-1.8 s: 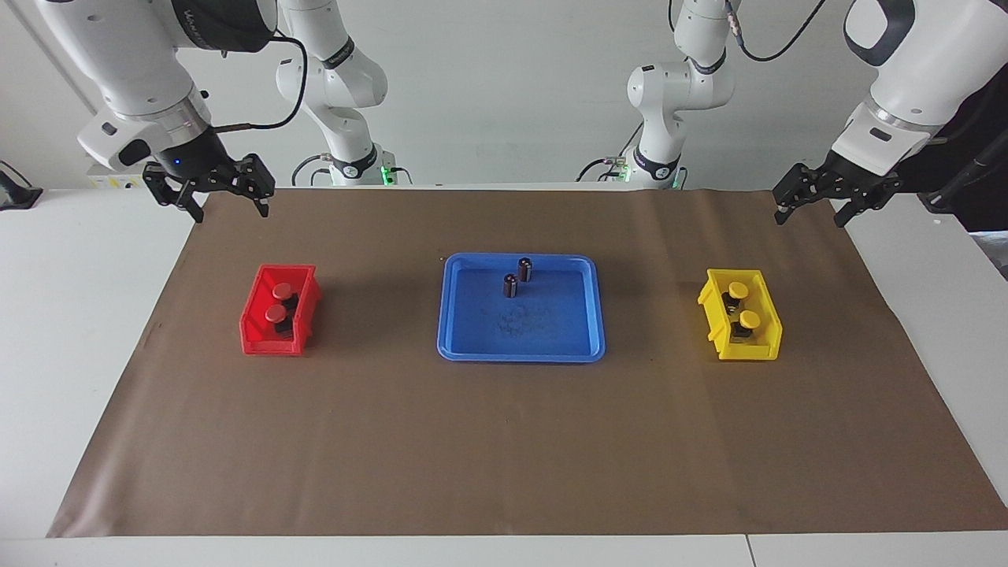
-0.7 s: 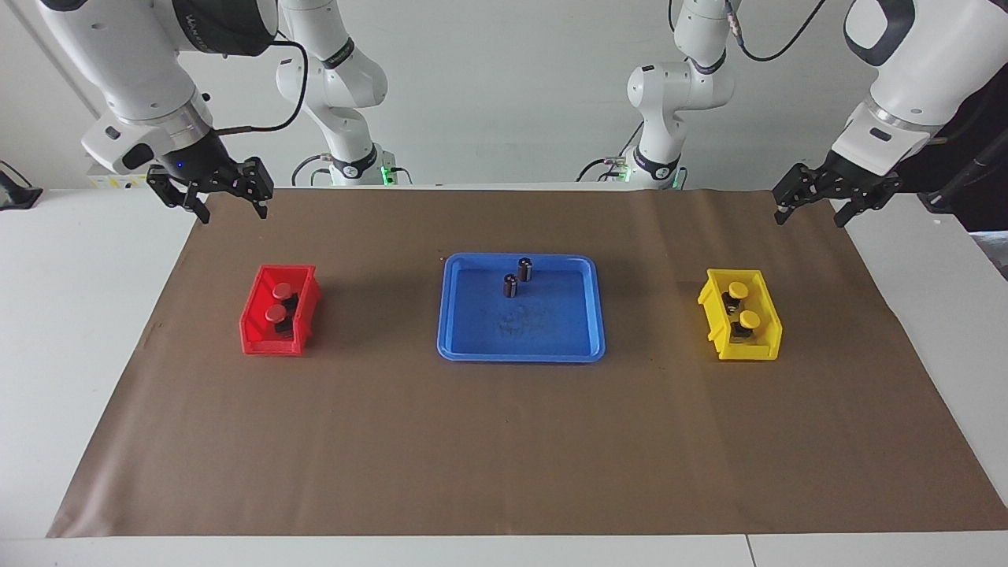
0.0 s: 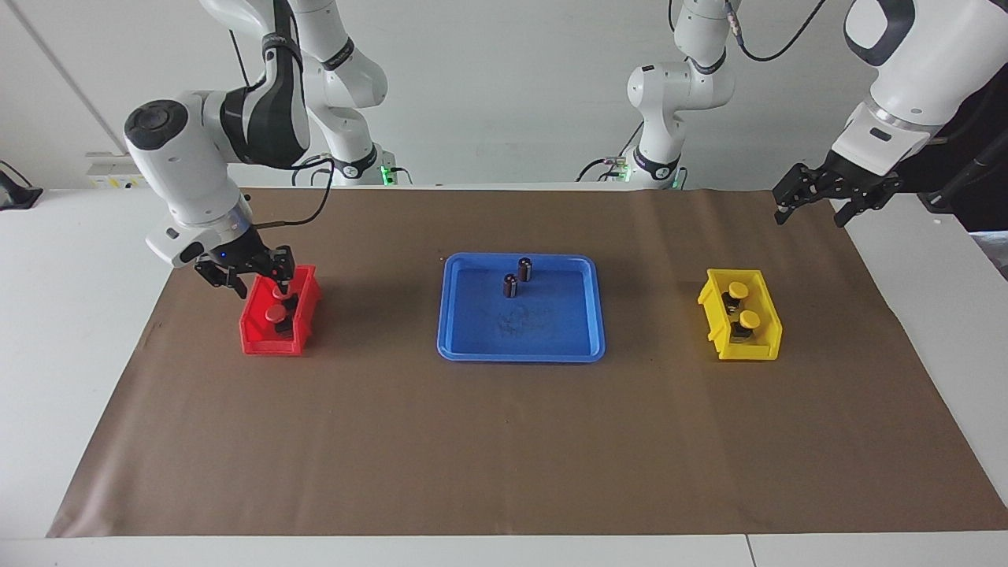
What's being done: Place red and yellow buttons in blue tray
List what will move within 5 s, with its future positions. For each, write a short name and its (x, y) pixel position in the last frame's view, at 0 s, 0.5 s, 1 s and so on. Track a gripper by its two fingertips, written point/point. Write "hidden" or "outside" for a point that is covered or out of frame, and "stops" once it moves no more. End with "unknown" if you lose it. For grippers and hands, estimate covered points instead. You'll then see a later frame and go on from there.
red push button: (279, 318) (279, 318) (279, 318) (279, 318) (279, 318) (279, 318) (277, 304) (343, 290) (490, 299) (506, 311) (509, 315)
yellow push button: (747, 324) (747, 324) (747, 324) (747, 324) (747, 324) (747, 324) (747, 324) (747, 324) (747, 324) (747, 324) (770, 311)
robot's left gripper: (783, 220)/(839, 222) (783, 220)/(839, 222) (783, 220)/(839, 222) (783, 220)/(839, 222) (782, 220)/(838, 222) (781, 222)/(836, 224) (766, 267)/(811, 268) (753, 309)/(787, 309) (741, 322)/(773, 321) (739, 322)/(767, 321) (775, 305)/(795, 305)
robot's right gripper: (247, 299)/(284, 295) (254, 318)/(288, 315) (260, 320)/(292, 318) (258, 319)/(291, 316) (258, 317)/(290, 314) (268, 318)/(288, 316) (253, 305)/(275, 302) (313, 282)/(337, 279) (482, 295)/(502, 295) (498, 307)/(517, 309) (492, 311)/(522, 314)

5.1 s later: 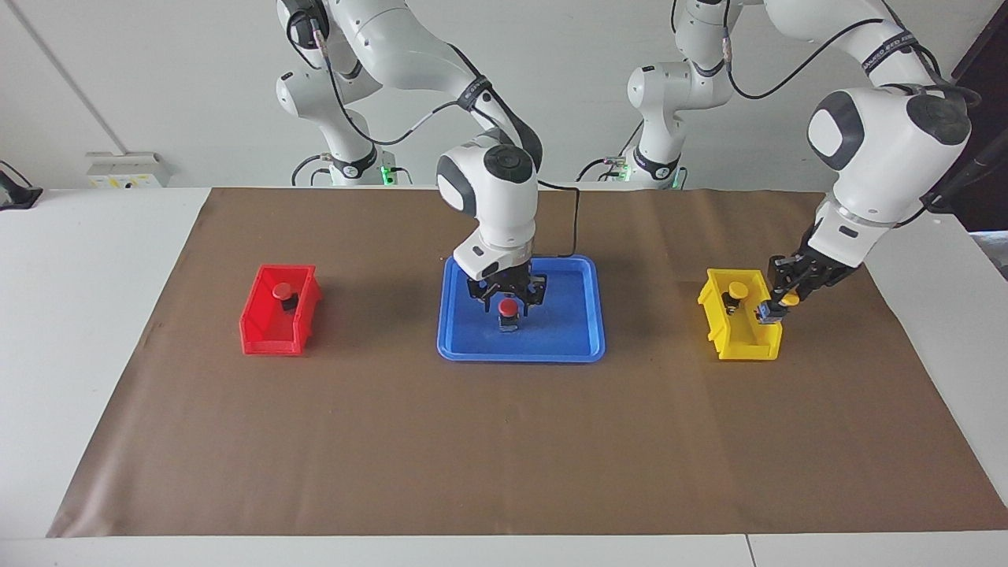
red push button: (285, 296) (285, 296) (285, 296) (285, 296) (285, 296) (285, 296) (285, 296) (284, 295) (263, 284) (424, 301) (453, 317)
yellow push button: (776, 307) (619, 296) (555, 299) (547, 310) stops
yellow push button: (736, 296) (736, 296) (736, 296) (736, 296) (736, 296) (736, 296) (736, 296) (736, 296) (736, 296) (744, 295) (683, 294)
robot's left gripper: (777, 299)/(798, 298) (609, 292)/(628, 288) (547, 297)/(565, 293) (539, 308)/(562, 303) (607, 295)/(652, 289) (729, 290)/(776, 290) (743, 289)/(777, 290) (733, 291)/(764, 292) (727, 292)/(757, 293) (741, 290)/(759, 290) (689, 284)/(710, 283)
robot's right gripper: (489, 310)/(523, 314) (354, 275)/(393, 274) (257, 269)/(295, 262) (260, 298)/(293, 293) (267, 298)/(298, 293) (268, 300)/(298, 295) (265, 298)/(294, 294) (273, 297)/(292, 294) (250, 281)/(272, 276) (417, 298)/(439, 296) (445, 318)/(465, 318)

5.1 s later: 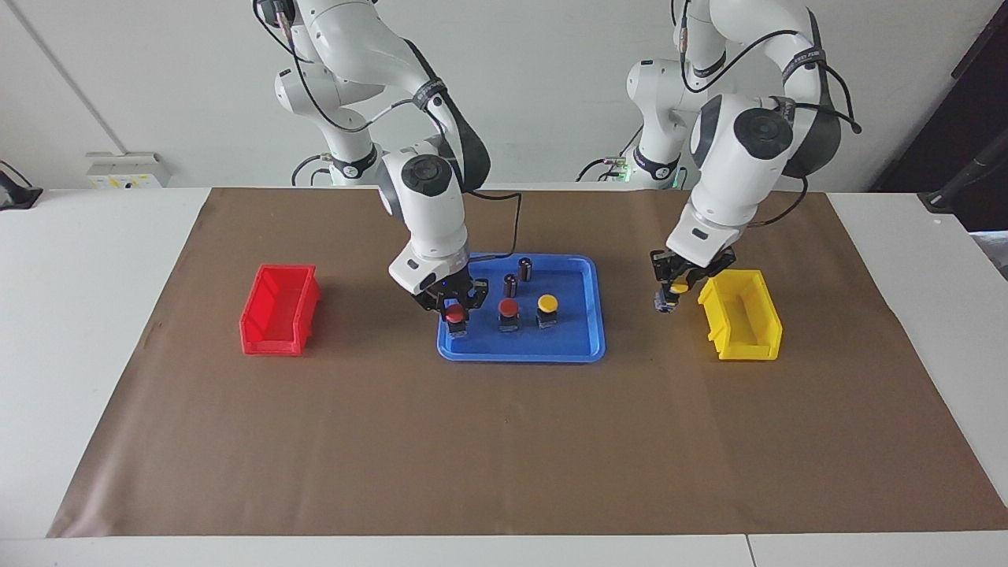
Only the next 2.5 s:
yellow push button: (671, 294) (592, 296) (584, 303) stops
robot's left gripper: (667, 288)/(687, 287) (583, 293)/(602, 291) (577, 301)/(594, 299) (569, 305)/(604, 301) (619, 283)/(667, 280) (724, 256)/(776, 256)
robot's right gripper: (446, 319)/(465, 318) (451, 314)/(475, 314) (380, 285)/(430, 289) (223, 209)/(281, 212) (202, 208)/(262, 209) (201, 206)/(262, 207)

